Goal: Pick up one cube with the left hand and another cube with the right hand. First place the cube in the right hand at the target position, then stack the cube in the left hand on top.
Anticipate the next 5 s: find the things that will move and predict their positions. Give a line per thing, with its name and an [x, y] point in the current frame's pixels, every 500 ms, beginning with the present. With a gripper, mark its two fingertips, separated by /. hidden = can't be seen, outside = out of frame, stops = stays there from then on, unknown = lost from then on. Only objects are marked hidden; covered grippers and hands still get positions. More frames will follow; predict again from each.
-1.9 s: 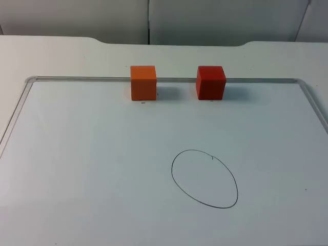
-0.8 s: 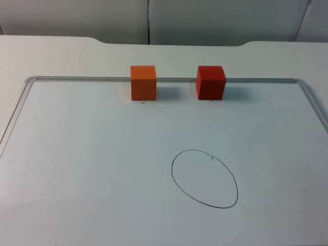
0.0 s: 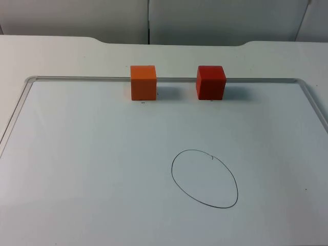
right gripper: outside outside outside outside [179, 78]/[228, 82] [183, 78]/[229, 81] [188, 85]/[226, 88] outside outside outside outside

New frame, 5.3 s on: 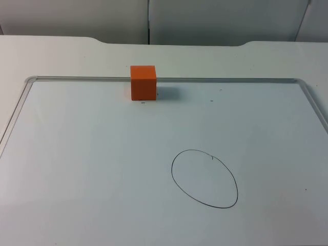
orange cube: [143, 83] [143, 83] [143, 83] [143, 83] [143, 83] [143, 83] [143, 83] [143, 83] [146, 83] [140, 44] hidden
left gripper: outside outside outside outside [102, 11]/[156, 0] [121, 70]/[174, 62] [123, 79]/[175, 75] [122, 86]/[174, 84] [129, 89]/[167, 88] [124, 48]/[157, 50] outside

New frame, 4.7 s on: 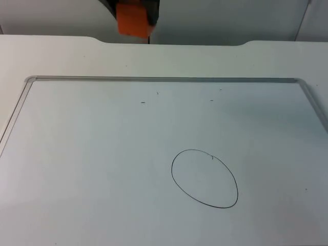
red cube: hidden hidden hidden hidden hidden [233, 128] [217, 157] [208, 172] [209, 169] stops
orange cube: [135, 18] hidden hidden [1, 104] [1, 109] [1, 113] stops
right gripper: outside outside outside outside outside [213, 141]/[251, 123] [199, 168]/[234, 152] [191, 183]/[224, 167] [193, 180]/[225, 164] [193, 180]/[225, 165] [184, 190]/[245, 159]

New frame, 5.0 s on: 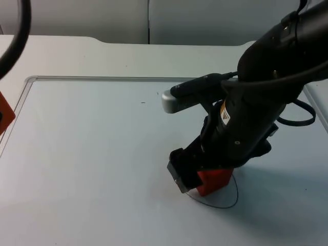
orange cube: [1, 114] [1, 110] [18, 96] [112, 64] [187, 98] [215, 122] [216, 127] [216, 131] [215, 136] [214, 141] [213, 147]
left gripper: outside [0, 97]/[0, 116] [0, 88]/[29, 107] [90, 58]/[129, 78] [170, 93]/[202, 114] [200, 118]/[228, 139] [201, 123]/[229, 145] [201, 127]/[229, 149] [201, 132]/[227, 154] [199, 137]/[225, 159] [198, 142]/[222, 164]
right gripper: [184, 190]/[245, 159] [184, 73]/[252, 56] outside outside outside outside outside outside outside outside outside

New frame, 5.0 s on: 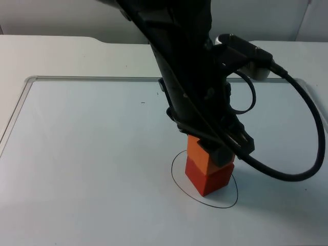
left gripper: [198, 142]/[222, 164] [192, 136]/[228, 165] [190, 125]/[233, 158] [199, 72]/[239, 102] outside outside outside outside outside outside outside

